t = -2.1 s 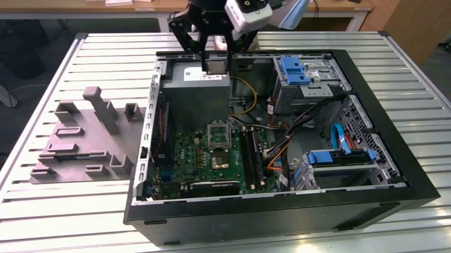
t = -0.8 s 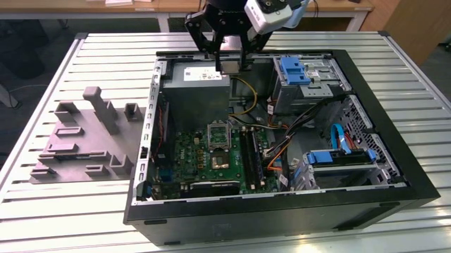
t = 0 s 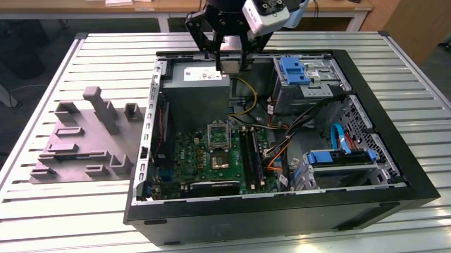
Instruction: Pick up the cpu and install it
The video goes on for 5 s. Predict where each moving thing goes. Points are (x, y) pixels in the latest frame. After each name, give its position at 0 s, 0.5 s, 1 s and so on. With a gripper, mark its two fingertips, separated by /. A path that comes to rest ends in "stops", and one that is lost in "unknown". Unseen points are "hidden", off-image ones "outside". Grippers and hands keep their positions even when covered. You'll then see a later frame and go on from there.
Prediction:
square silver CPU chip: (230, 67) (230, 67) (230, 67) (229, 67) (229, 67) (229, 71) (230, 75) stops
gripper: (242, 69)/(221, 70) (241, 69)/(221, 70) (241, 69)/(220, 70) (240, 69)/(220, 70) (240, 69)/(220, 70) (241, 73)/(220, 73) (242, 78)/(221, 78) stops

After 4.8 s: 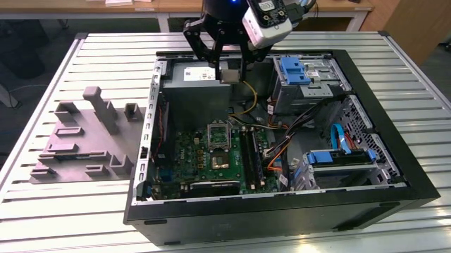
square silver CPU chip: (230, 77) (229, 79) (228, 81) (228, 83) (227, 85) (227, 91) (227, 98) (228, 105) (227, 108) (226, 112) (225, 115)
gripper: (242, 78)/(221, 79) (241, 78)/(220, 79) (241, 78)/(220, 79) (239, 79)/(218, 80) (239, 86)/(218, 87) (240, 96)/(219, 98) (240, 103)/(219, 104) (240, 107)/(219, 108) (239, 110)/(218, 112) (238, 113)/(217, 115) (237, 117)/(216, 118)

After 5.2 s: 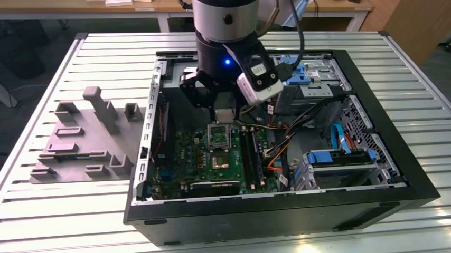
square silver CPU chip: (224, 116) (223, 119) (223, 122) (223, 125) (223, 128) (223, 133) (223, 136) (223, 140) (222, 143) (221, 146) (221, 149)
gripper: (236, 118)/(216, 119) (235, 121)/(215, 122) (235, 124)/(215, 125) (235, 127)/(215, 128) (234, 130)/(215, 131) (235, 135)/(216, 136) (234, 138)/(216, 140) (234, 141)/(216, 142) (234, 144)/(216, 145) (233, 147)/(215, 148) (233, 150)/(215, 151)

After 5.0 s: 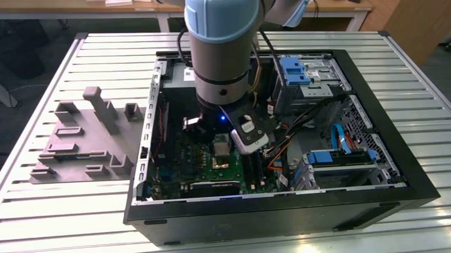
square silver CPU chip: (221, 149) (221, 152) (221, 154) (221, 155) (220, 156) stops
gripper: (233, 150)/(215, 151) (233, 153)/(215, 154) (232, 155)/(215, 156) (232, 156)/(215, 158) (231, 157)/(214, 158) stops

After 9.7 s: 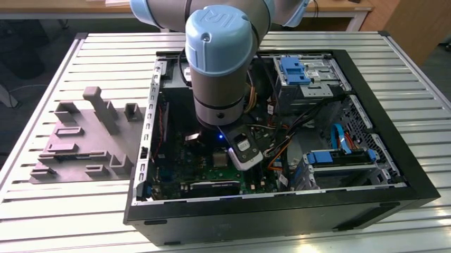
gripper: (230, 162)/(215, 163) (232, 161)/(214, 162) (231, 160)/(213, 161) (229, 159)/(214, 161) (225, 160)/(218, 161) (222, 160)/(221, 160) (222, 160)/(222, 160) (222, 160)/(222, 160) (222, 160)/(222, 160) (221, 160)/(221, 160) (220, 155)/(220, 155)

